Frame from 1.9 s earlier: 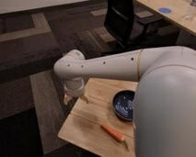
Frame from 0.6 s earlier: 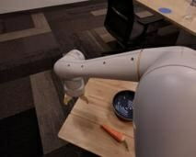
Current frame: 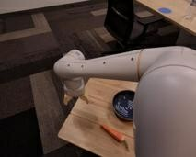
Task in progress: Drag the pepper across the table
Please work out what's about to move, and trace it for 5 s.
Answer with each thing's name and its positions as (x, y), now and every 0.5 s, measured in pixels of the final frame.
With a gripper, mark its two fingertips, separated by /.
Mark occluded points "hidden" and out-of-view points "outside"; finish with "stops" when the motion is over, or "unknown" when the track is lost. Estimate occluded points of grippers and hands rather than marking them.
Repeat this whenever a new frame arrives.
robot's right gripper: (69, 103)/(88, 101) (69, 103)/(88, 101) (69, 103)/(88, 101) (69, 103)/(88, 101) (69, 103)/(88, 101) (79, 105)/(98, 103) (102, 111)/(122, 111) (105, 112)/(125, 112) (116, 118)/(138, 122) (126, 131)/(149, 136) (136, 137)/(158, 145)

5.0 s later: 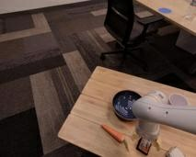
orange carrot-shaped pepper: (114, 134) (114, 134) (112, 134) (109, 134) (110, 133) (109, 134) (107, 135) (105, 137) (100, 140) (103, 139) (101, 140)
robot's right gripper: (136, 137)/(158, 145) (132, 137)/(154, 144) (124, 133)/(145, 135) (114, 128)/(134, 128) (121, 129)/(142, 130) (122, 131)/(142, 132) (111, 133)/(131, 130) (93, 127)/(111, 119) (103, 125)/(122, 120) (113, 128)/(132, 125) (111, 129)/(130, 125)

